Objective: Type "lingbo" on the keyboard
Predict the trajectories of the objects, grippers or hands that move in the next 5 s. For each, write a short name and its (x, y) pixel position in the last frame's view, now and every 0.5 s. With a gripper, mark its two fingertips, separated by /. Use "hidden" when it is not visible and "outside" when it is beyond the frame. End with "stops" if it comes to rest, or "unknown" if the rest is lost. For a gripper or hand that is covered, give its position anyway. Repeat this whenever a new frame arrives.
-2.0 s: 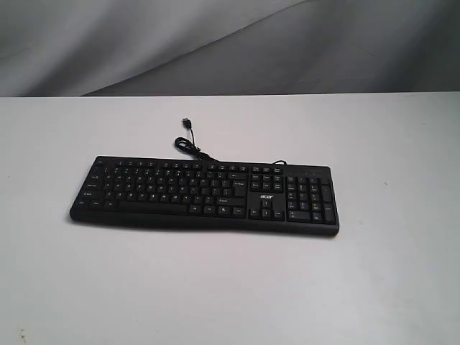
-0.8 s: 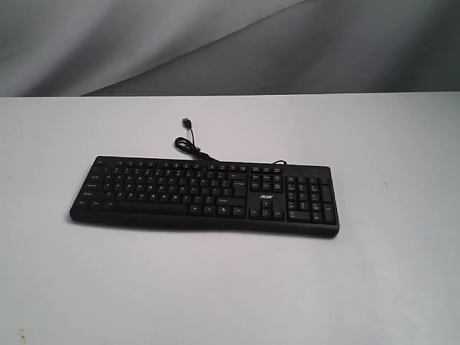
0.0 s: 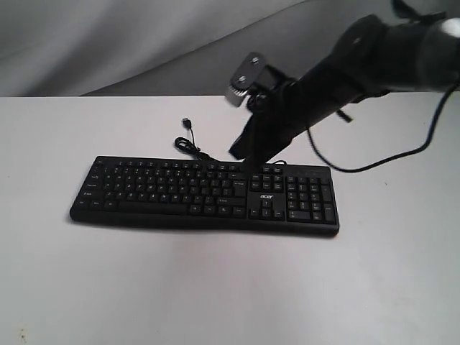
robot's right gripper: (234, 153)/(234, 153) (175, 155)/(175, 155) (187, 180)/(187, 180) (188, 185)/(188, 185) (189, 189)/(189, 189) (178, 169)/(178, 169) (176, 171)/(176, 171) (177, 174)/(177, 174) (179, 174)/(179, 174) (180, 176)/(180, 176) (161, 186)/(161, 186)

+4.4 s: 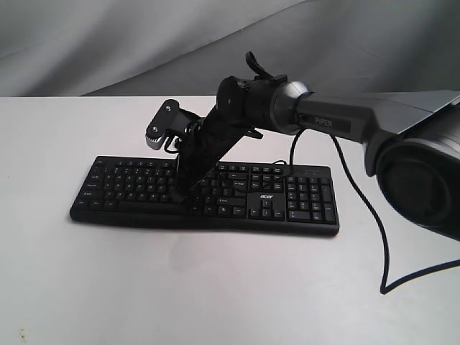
robot's right gripper: (180, 177)/(180, 177) (165, 182)/(165, 182) (161, 195)/(161, 195) (160, 192)/(160, 192) (145, 176)/(145, 176) (146, 186)/(146, 186) (144, 183)/(144, 183) (147, 191)/(147, 191) (149, 196)/(149, 196) (176, 169)/(176, 169) (185, 175)/(185, 175)

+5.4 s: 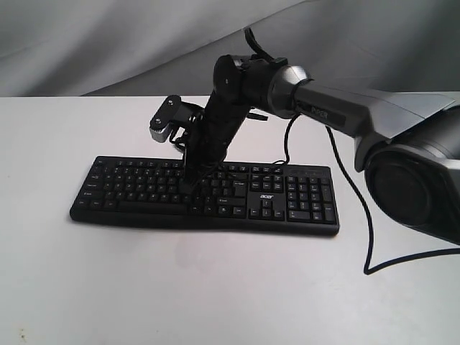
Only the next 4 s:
robot's right gripper: (190, 177)/(190, 177) (187, 178)/(187, 178) (188, 177)/(188, 177) (213, 128)/(213, 128) (351, 57)/(351, 57) outside outside outside outside

